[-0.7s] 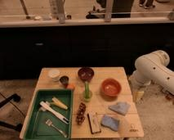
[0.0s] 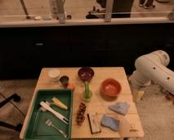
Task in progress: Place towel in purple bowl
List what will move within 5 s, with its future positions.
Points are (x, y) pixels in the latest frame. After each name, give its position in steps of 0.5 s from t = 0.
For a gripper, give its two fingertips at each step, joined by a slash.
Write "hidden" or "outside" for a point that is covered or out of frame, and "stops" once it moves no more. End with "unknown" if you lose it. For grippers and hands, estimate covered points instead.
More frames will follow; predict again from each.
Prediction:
robot's right gripper: (134, 100)/(129, 81) (134, 100)/(129, 81) (134, 100)/(129, 81) (134, 100)/(129, 81) (135, 103)/(129, 83) (134, 105)/(127, 85) (131, 106)/(124, 87) (128, 108)/(121, 89) (126, 111)/(119, 92) (124, 113)/(117, 95) (123, 114)/(116, 96)

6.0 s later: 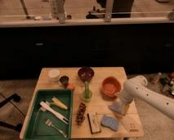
robot's right gripper: (122, 113)/(115, 96) (122, 112)/(116, 94) (123, 113)/(122, 95) (123, 115)/(121, 97) (122, 114)/(119, 96) (121, 113)/(119, 96) (121, 113)/(119, 96) (121, 112)/(119, 95) (120, 111)/(118, 95) (120, 110)/(118, 94) (120, 109)/(117, 94)

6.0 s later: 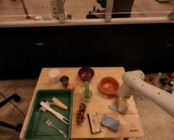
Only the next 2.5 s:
robot's right gripper: (119, 110)/(116, 94) (120, 113)/(117, 97) (121, 115)/(119, 99) (120, 111)/(119, 103) (120, 107)/(120, 106) (120, 107)/(120, 106)

